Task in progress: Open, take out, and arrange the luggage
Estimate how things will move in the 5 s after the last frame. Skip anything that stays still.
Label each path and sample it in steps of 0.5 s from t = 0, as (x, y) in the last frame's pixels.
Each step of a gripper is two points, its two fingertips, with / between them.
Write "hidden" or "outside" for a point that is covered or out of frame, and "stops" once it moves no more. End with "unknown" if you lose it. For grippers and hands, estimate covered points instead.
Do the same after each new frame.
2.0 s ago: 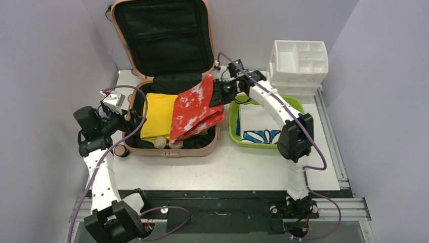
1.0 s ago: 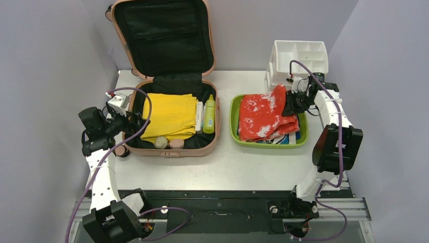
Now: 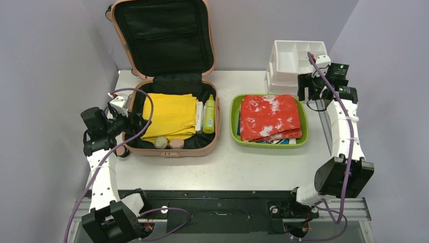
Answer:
yellow-green bottle: (209, 115) (209, 115) (209, 115) (212, 111) (212, 111) (212, 111) (212, 111) (210, 112) (201, 122) (197, 125) (197, 126)
left gripper: (142, 130)/(146, 119) (169, 136)/(178, 123) (183, 134)/(192, 128) (186, 130)/(192, 122) (178, 119)/(184, 114) (168, 119)/(173, 115) (163, 123)/(169, 117) (161, 126)/(168, 119) (160, 128)/(169, 119) (160, 132)/(169, 123) (156, 131)/(167, 122)
right gripper: (300, 101)/(310, 100) (268, 121)/(276, 119) (267, 102)/(277, 101) (251, 91)/(260, 92) (223, 89)/(229, 88) (201, 100)/(205, 94) (194, 101)/(196, 96) (194, 102)/(195, 97) (191, 105)/(191, 100) (187, 110)/(184, 104) (183, 110)/(185, 107)

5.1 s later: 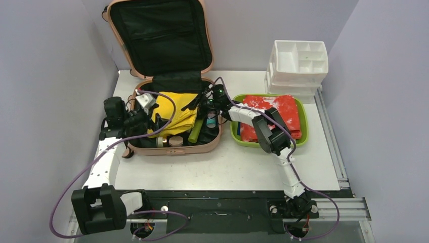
yellow cloth: (172, 113) (189, 111) (214, 106) (247, 106) (263, 108) (259, 102) (251, 95) (240, 77) (259, 113) (261, 116) (251, 106)
white drawer organizer: (297, 68) (297, 68) (297, 68) (300, 68) (306, 67) stops
yellow-green bottle: (197, 126) (198, 126) (202, 126) (207, 126) stops
left gripper: (155, 130)/(166, 121) (147, 126)/(156, 115) (145, 125)/(153, 114) stops
right gripper: (182, 110)/(186, 107) (196, 106)/(198, 104) (223, 104)/(226, 102) (257, 107)/(260, 105) (274, 109)/(277, 107) (264, 100)/(268, 98) (249, 88)/(253, 86) (240, 71)/(244, 69) (259, 106)/(262, 104) (263, 109)/(267, 107) (251, 102)/(255, 101)

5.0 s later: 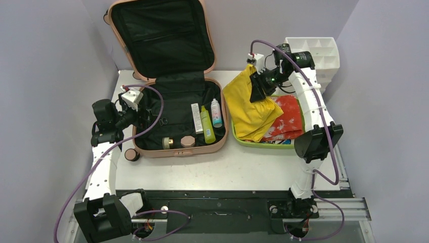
yellow cloth: (250, 105) (239, 90) (244, 106) (251, 113) (256, 114) (262, 115) (265, 115) (271, 117) stops
right gripper: (251, 102)/(254, 101) (239, 83)/(242, 81) (247, 97)/(251, 95) (258, 109)/(261, 107) (265, 111)/(269, 110) (272, 111)/(275, 110) (275, 113)/(279, 111) (280, 112)/(290, 108) (297, 98)/(309, 96) (267, 104)/(276, 102) (263, 104)/(272, 101)

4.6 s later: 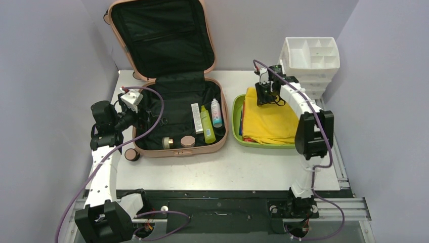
red and white cloth: (271, 119) (271, 119) (271, 119) (271, 119) (273, 120) (279, 126) (290, 133) (303, 139) (301, 136) (299, 133) (299, 133)
yellow cloth: (273, 117) (272, 117) (272, 117) (272, 117) (273, 118) (280, 123) (291, 129) (306, 135) (303, 132) (300, 130) (300, 130)
green plastic tray: (271, 121) (271, 121) (271, 121) (271, 121) (272, 122) (279, 128) (289, 134) (301, 142) (299, 137) (296, 132) (296, 132)
left gripper: (144, 127)/(152, 116) (145, 127)/(153, 117) (149, 131)/(158, 120) (156, 138)/(166, 126) (155, 142)/(166, 132) stops
right gripper: (258, 105)/(267, 103) (265, 103)/(273, 100) (271, 116)/(280, 111) (273, 148)/(282, 140) (266, 153)/(276, 147) (280, 156)/(286, 150) (292, 161)/(296, 155) (296, 168)/(299, 162) (278, 156)/(284, 151) (263, 142)/(270, 139) (258, 114)/(266, 113)

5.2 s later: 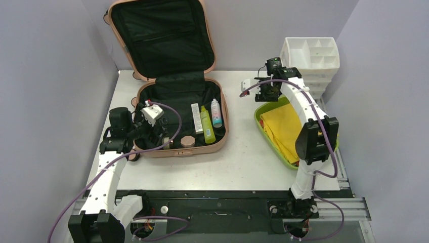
red and white cloth: (299, 133) (299, 133) (299, 133) (309, 144) (313, 147) (316, 149) (319, 150) (324, 150) (330, 151) stops
yellow cloth: (300, 130) (300, 130) (300, 130) (310, 141) (314, 145) (317, 146) (320, 148) (325, 148) (331, 148) stops
green plastic tray: (296, 132) (296, 132) (296, 132) (308, 143) (313, 147) (315, 148) (319, 150) (324, 150) (330, 150) stops
right gripper: (256, 101)/(264, 101) (259, 107)/(265, 107) (259, 109)/(265, 111) (277, 113)/(282, 116) (277, 115)/(283, 118) (272, 116)/(280, 119) (263, 132)/(272, 133) (269, 154)/(278, 154) (274, 144)/(283, 146) (294, 94)/(302, 86) (301, 65)/(308, 62)

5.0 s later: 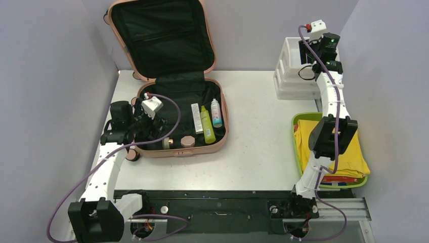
white drawer organizer: (307, 67) (307, 67) (303, 65) (289, 66) (270, 72) (264, 74) stops
left gripper: (154, 134)/(164, 122) (155, 133)/(165, 122) (155, 133)/(165, 121) (155, 133)/(165, 121) (155, 133)/(165, 121) (154, 133)/(165, 121) (154, 133)/(164, 121) (178, 112)/(184, 101) (217, 93)/(216, 87) (239, 85)/(235, 82) (241, 84)/(237, 81)
right gripper: (302, 63)/(308, 61) (302, 64)/(308, 63) (302, 65)/(306, 65) (289, 68)/(293, 68) (267, 74)/(271, 74) (262, 88)/(269, 84) (263, 107)/(274, 97) (286, 87)/(293, 87) (296, 72)/(300, 79) (291, 76)/(295, 81) (289, 80)/(292, 84)

